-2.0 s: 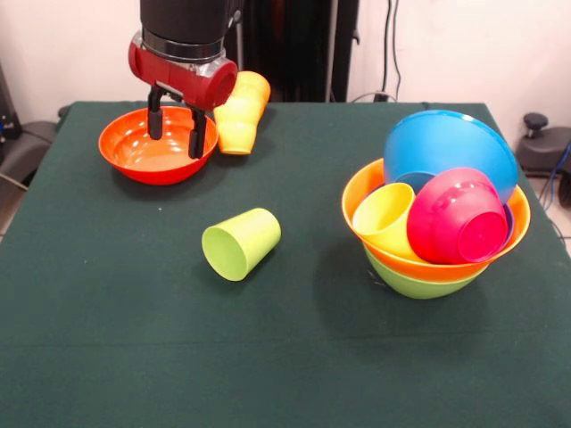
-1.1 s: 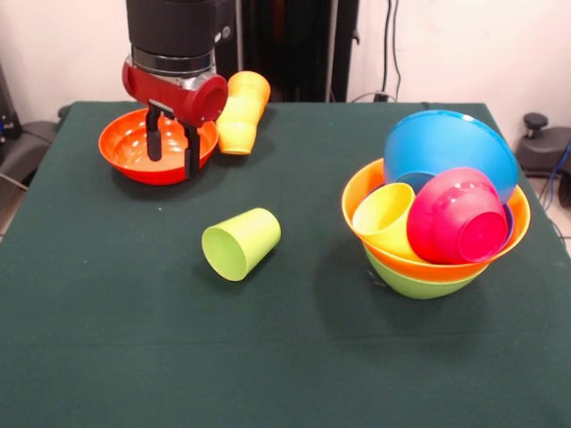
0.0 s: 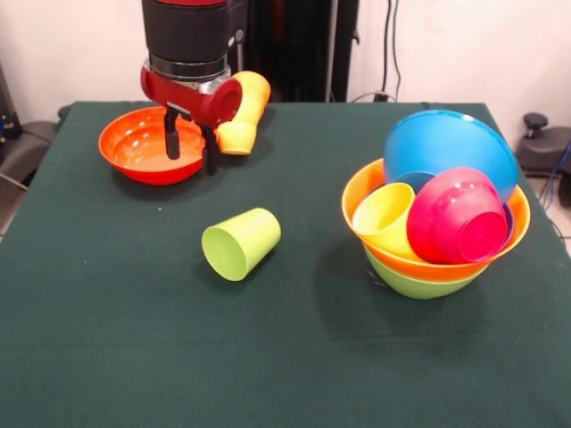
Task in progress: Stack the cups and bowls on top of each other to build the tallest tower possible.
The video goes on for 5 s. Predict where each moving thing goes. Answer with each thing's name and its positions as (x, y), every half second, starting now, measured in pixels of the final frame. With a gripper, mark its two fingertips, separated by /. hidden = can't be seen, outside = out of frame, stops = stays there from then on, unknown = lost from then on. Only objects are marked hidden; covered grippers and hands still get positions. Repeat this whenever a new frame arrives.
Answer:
gripper: (206, 176)/(180, 163) (233, 163)/(209, 152) (249, 166)/(226, 154) (246, 165)/(224, 153) (227, 145)/(204, 133) (208, 130)/(185, 117) (210, 136)/(189, 124) (213, 147)/(193, 134) (218, 159)/(198, 147) (216, 169)/(198, 157) (209, 180)/(190, 168)

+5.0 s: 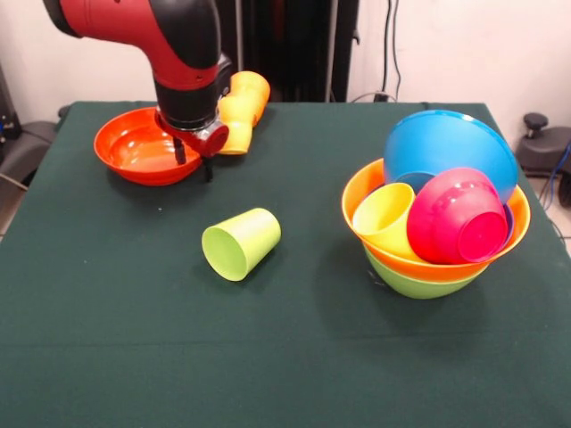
red-orange shallow bowl: (153, 146) (143, 147) (130, 148) (121, 149) (102, 152) (108, 126) (143, 111) (237, 110) (335, 96) (372, 53) (396, 10)
pale yellow cup: (233, 125) (223, 124) (207, 122) (204, 122) (200, 121) stops
gripper: (208, 181)/(189, 169) (189, 181)/(180, 175) (175, 186)/(167, 181) (170, 186)/(163, 181) (140, 169)/(140, 169) (147, 142)/(147, 142) (199, 122)/(199, 122) (304, 116)/(304, 116) (396, 96)/(396, 96) (447, 46)/(447, 46) outside

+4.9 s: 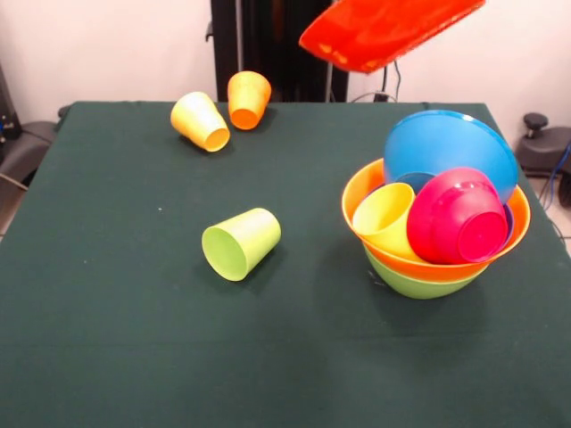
red-orange shallow bowl: (397, 12) (393, 0) (366, 27) (376, 74) (446, 92) (508, 62) (460, 38) (381, 37) (395, 43) (443, 47) (495, 52)
gripper: outside outside outside (412, 35)/(412, 35) (533, 46)/(533, 46) outside outside outside outside outside outside

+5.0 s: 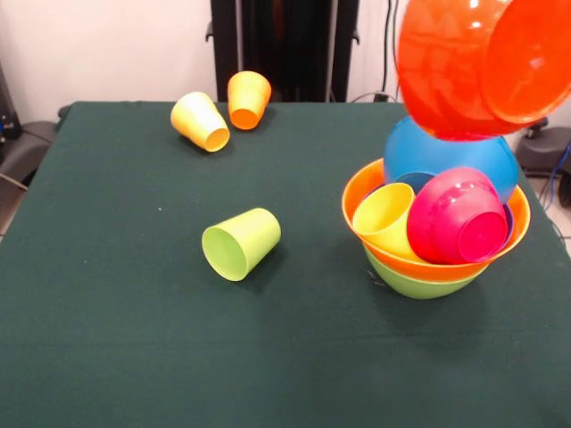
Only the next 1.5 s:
red-orange shallow bowl: (495, 52) (549, 62) (562, 89) (569, 105)

